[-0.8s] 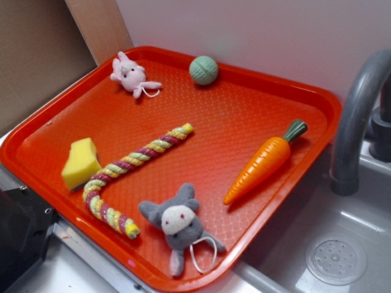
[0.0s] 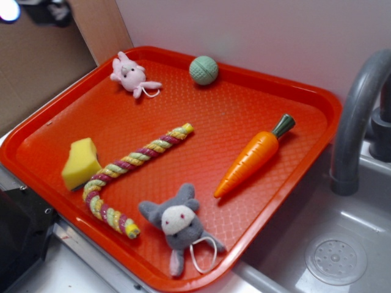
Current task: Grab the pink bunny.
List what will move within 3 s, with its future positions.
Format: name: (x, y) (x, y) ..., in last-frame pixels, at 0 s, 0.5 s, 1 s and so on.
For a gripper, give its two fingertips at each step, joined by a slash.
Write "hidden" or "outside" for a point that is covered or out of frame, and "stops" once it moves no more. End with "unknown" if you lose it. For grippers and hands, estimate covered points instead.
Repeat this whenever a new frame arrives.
pink plush bunny: (132, 76) (130, 76) (123, 75) (115, 75) (112, 61) (111, 45) (110, 35)
orange toy carrot: (254, 156) (261, 160) (260, 159) (259, 157) (257, 156) stops
black robot gripper: (7, 21)/(48, 24) (57, 39)/(105, 37) (75, 62)/(117, 59) (94, 86)/(130, 80) (91, 74)/(122, 75) (83, 54)/(110, 64) (78, 42)/(103, 57)

